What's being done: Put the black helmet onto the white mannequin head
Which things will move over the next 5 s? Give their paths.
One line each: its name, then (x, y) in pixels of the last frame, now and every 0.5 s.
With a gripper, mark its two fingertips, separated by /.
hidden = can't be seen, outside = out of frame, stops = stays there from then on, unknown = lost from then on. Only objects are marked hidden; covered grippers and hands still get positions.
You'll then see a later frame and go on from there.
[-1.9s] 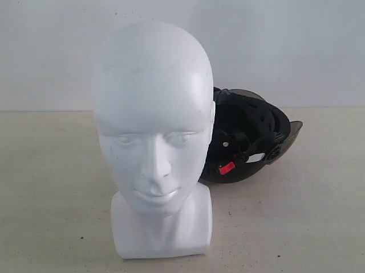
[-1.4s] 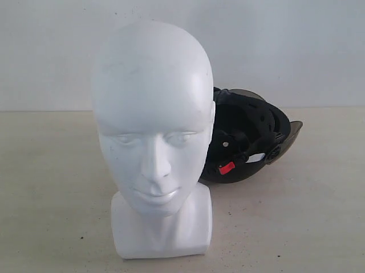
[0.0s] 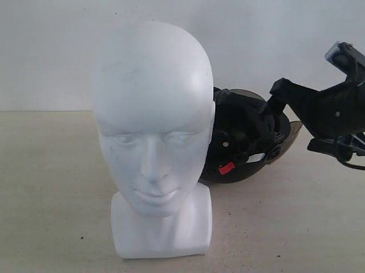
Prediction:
black helmet with tinted visor: (241, 135) (241, 135) (237, 135) (236, 135) (264, 141) (292, 147) (309, 156) (316, 167) (309, 169) (300, 169) (292, 168)
black robot gripper: (274, 88)/(262, 113) (267, 92)/(258, 114) (265, 99)/(259, 118) (274, 115)/(272, 130) (307, 149)/(309, 163) (341, 183)/(346, 197) outside outside outside outside (356, 200)/(338, 222)

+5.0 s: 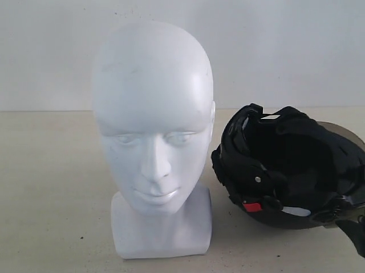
black helmet with tinted visor: (292, 168) (291, 169) (291, 169) (291, 169) (291, 169) (291, 169) (291, 169) (291, 169) (299, 171) (320, 176) (341, 181)
black robot gripper: (356, 200)/(338, 222) outside outside (356, 196)/(351, 230) (356, 192)/(354, 221) (354, 191)/(355, 221) (342, 191)/(348, 224) (329, 189)/(337, 226) (318, 177)/(323, 211) (309, 150)/(308, 174) (299, 122)/(292, 136)

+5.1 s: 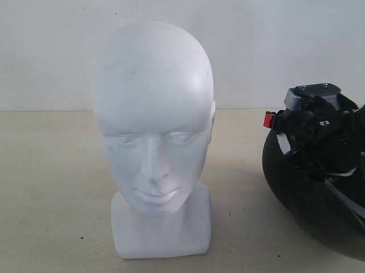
black helmet with tinted visor: (338, 181) (325, 175) (322, 178) (319, 178) (319, 178) (318, 177) (318, 179) (332, 179) (313, 109) (294, 40) (322, 21)
black robot gripper: (294, 125)/(287, 139) (277, 132)/(270, 148) (274, 155)/(266, 172) (269, 162)/(263, 178) (270, 167)/(263, 182) (271, 166)/(264, 181) (269, 168)/(262, 184) (281, 149)/(274, 165) (304, 104)/(305, 119) (328, 60)/(336, 73) outside

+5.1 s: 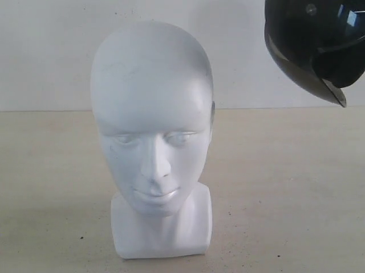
black helmet with tinted visor: (328, 17) (331, 10) (297, 1) hidden hidden hidden hidden (102, 0) (116, 0) (125, 0) (128, 0)
black robot gripper: outside (360, 54)/(358, 69) (325, 20)/(319, 40) outside outside outside outside outside outside outside outside

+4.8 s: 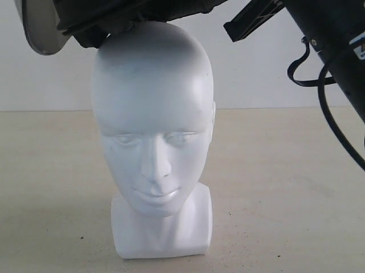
black helmet with tinted visor: (127, 0) (130, 0) (131, 0) (140, 24) (143, 40) (145, 53) (145, 61) (145, 64) (145, 68) stops
black robot gripper: outside outside (251, 0)/(245, 3) (237, 0)/(224, 31) (238, 7)/(223, 51) (239, 24)/(222, 66) (237, 32)/(220, 74) (236, 36)/(220, 77) (241, 147)/(242, 154) (250, 141)/(250, 147) (265, 164)/(259, 174)

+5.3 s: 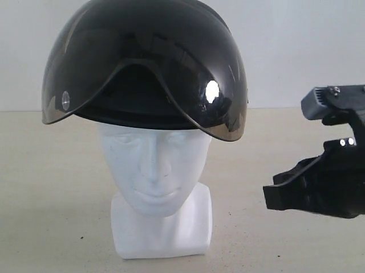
black robot gripper: (274, 177)/(264, 191) outside outside outside outside (362, 85)/(344, 94) (347, 97)/(324, 115) (332, 91)/(311, 113) (310, 66)/(309, 86) (320, 50)/(332, 68) (342, 41)/(340, 55)

